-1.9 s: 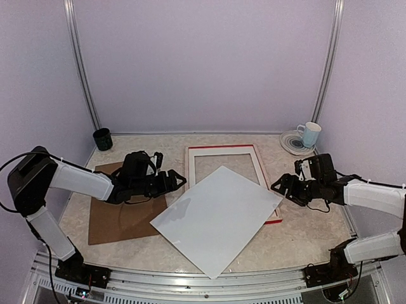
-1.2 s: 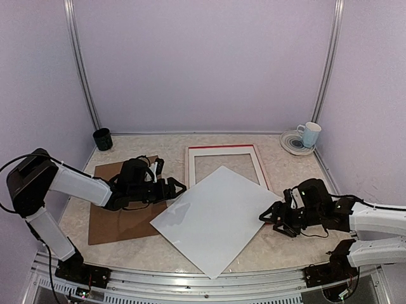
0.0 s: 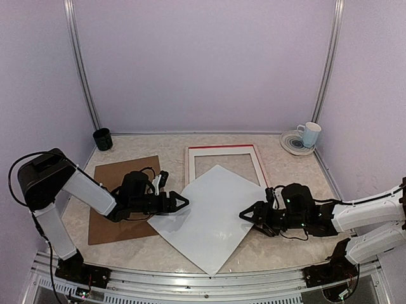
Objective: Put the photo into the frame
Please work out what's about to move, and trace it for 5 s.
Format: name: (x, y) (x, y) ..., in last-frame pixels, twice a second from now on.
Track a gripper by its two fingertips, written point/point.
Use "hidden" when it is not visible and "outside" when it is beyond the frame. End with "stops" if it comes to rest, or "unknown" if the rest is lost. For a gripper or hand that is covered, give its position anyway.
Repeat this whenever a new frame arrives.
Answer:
white photo sheet: (213, 215) (214, 212) (216, 210) (215, 206) (214, 201) (214, 199) (213, 199) (211, 202) stops
robot's right gripper: (240, 215)/(250, 225) (238, 205)/(247, 215) (246, 203)/(249, 207) (248, 193)/(251, 196) (248, 188)/(253, 191) (247, 183)/(252, 185) (248, 187)/(251, 189) (247, 192)/(249, 196) (242, 190)/(243, 194) (236, 190)/(238, 195) (238, 191)/(238, 191)

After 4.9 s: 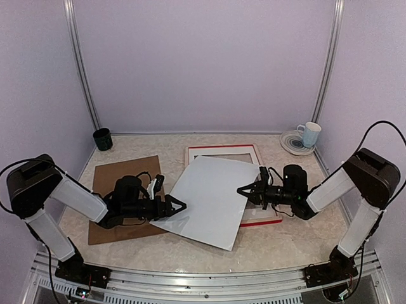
white photo sheet: (209, 201) (213, 200) (214, 194) (217, 191) (220, 201) (222, 203) (217, 203) (213, 203) stops
robot's left gripper: (175, 210)/(186, 206) (168, 197)/(179, 193) (168, 197)/(179, 194) (167, 197)/(178, 193) (166, 197)/(178, 193) (166, 198)/(177, 194) (167, 199)/(178, 195) (166, 200)/(178, 196) (165, 202)/(177, 198) (167, 205)/(179, 201) (171, 211)/(184, 207)
robot's right gripper: (238, 191)/(238, 191) (240, 188)/(240, 188) (241, 174)/(241, 174) (239, 170)/(239, 170) (247, 180)/(248, 180) (251, 189)/(257, 191) (249, 187)/(252, 190) (248, 191)/(253, 195) (249, 189)/(254, 194) (248, 194)/(253, 199) (246, 197)/(250, 201)

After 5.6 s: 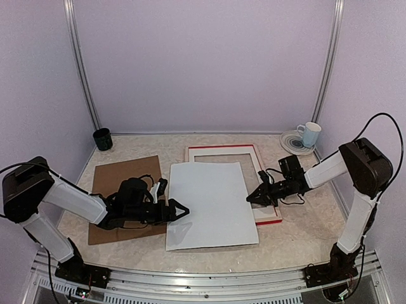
white photo sheet: (209, 204) (211, 198) (213, 190) (215, 188) (216, 186) (217, 186) (220, 185) (223, 184) (225, 183) stops
robot's left gripper: (175, 215)/(188, 211) (175, 214)/(188, 211) (167, 202)/(180, 198) (161, 204)/(174, 199) (160, 205)/(174, 200) (159, 206)/(174, 201) (159, 206)/(174, 201) (159, 208)/(175, 202) stops
robot's right gripper: (247, 200)/(247, 200) (249, 191)/(249, 191) (250, 182)/(250, 182) (251, 180)/(251, 180) (252, 178)/(252, 178) (253, 178)/(253, 178) (256, 178)/(256, 178) (259, 176)/(259, 176) stops

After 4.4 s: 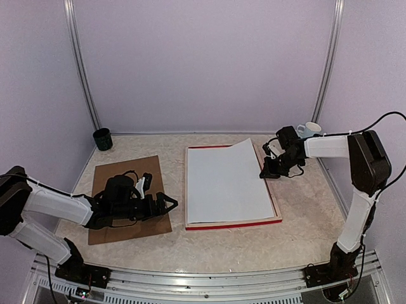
robot's left gripper: (161, 209)/(177, 203) (162, 209)/(177, 204) (162, 209)/(178, 203) (162, 210)/(178, 204) (163, 210)/(178, 204) (163, 210)/(178, 204) (163, 211)/(178, 205) (145, 198)/(161, 190) (118, 195)/(136, 184) stops
robot's right gripper: (261, 176)/(261, 176) (261, 174)/(261, 174) (261, 176)/(261, 176) (261, 175)/(261, 175) (261, 173)/(261, 173) (259, 173)/(264, 174) (261, 171)/(270, 172) (255, 168)/(269, 168) (226, 163)/(243, 162) (211, 163)/(227, 160) (225, 153)/(239, 154)

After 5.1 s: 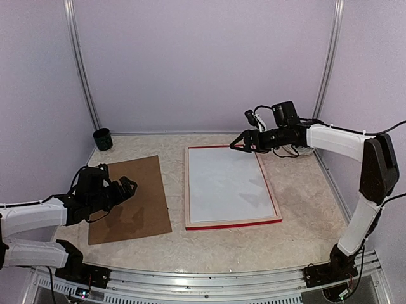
brown backing board: (128, 199) (128, 199) (128, 199) (128, 199) (128, 199) (128, 199) (128, 199) (130, 197) (135, 196) stops
robot's left gripper: (119, 196)/(136, 184) (123, 192)/(142, 181) (126, 188)/(145, 177) (130, 187)/(150, 177) (121, 188)/(142, 178) (91, 188)/(110, 175) (90, 195)/(108, 183) (93, 194)/(112, 181) (99, 192)/(118, 180) (104, 191)/(121, 178) (107, 191)/(124, 178)
robot's right gripper: (231, 147)/(243, 148) (240, 157)/(245, 156) (256, 162)/(254, 160) (272, 155)/(268, 152) (272, 153)/(269, 151) (274, 148)/(270, 143) (279, 145)/(273, 140) (259, 143)/(258, 142) (204, 159)/(218, 158) (168, 179)/(188, 177) (156, 185)/(177, 186)

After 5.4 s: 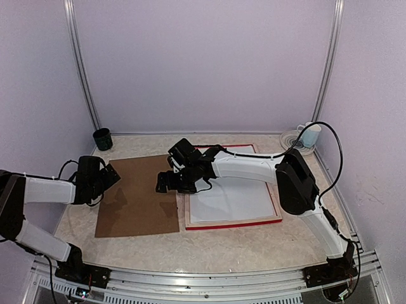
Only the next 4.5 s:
robot's left gripper: (98, 186)/(116, 172) (98, 194)/(116, 181) (100, 195)/(118, 183) (101, 195)/(119, 183) (99, 195)/(117, 183) (102, 194)/(120, 181) stops
robot's right gripper: (157, 191)/(178, 192) (156, 196)/(177, 197) (156, 194)/(178, 197) (155, 194)/(177, 197) (154, 192)/(174, 196) (153, 189)/(173, 192) (153, 178)/(173, 182) (159, 193)/(182, 196) stops

